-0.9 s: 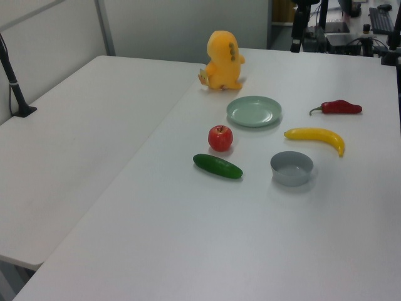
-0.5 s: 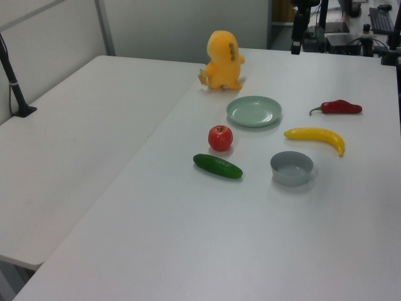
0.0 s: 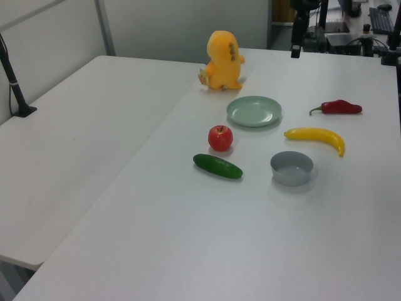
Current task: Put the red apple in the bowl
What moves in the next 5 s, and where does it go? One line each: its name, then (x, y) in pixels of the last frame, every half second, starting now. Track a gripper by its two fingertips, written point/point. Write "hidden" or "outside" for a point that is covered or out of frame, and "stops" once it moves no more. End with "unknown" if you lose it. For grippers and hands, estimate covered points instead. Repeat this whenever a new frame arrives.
red apple: (221, 139) (221, 139) (221, 139) (221, 139) (221, 139) (221, 138) (222, 131) (229, 102) (261, 77) (302, 92) (309, 121)
gripper: (299, 46)/(294, 57) (268, 57)/(262, 68) (243, 81)/(236, 93) (233, 103)/(226, 115) (226, 117)/(219, 131) (226, 128)/(218, 142) (224, 128)/(219, 142) (225, 104)/(219, 117) (263, 66)/(256, 78) (309, 80)/(308, 93) (310, 115)/(311, 129)

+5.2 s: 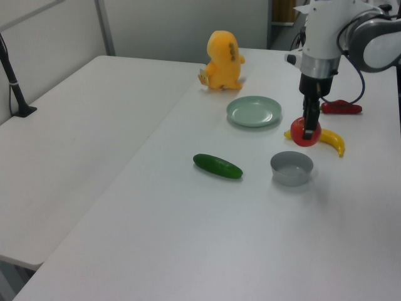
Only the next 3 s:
red apple: (306, 132) (290, 152) (288, 158) (296, 163) stops
gripper: (305, 123)/(306, 138) (289, 144)/(288, 159) (288, 147)/(287, 164) (290, 136)/(289, 154) (304, 67)/(295, 80) (315, 32)/(302, 42) (300, 39)/(291, 49)

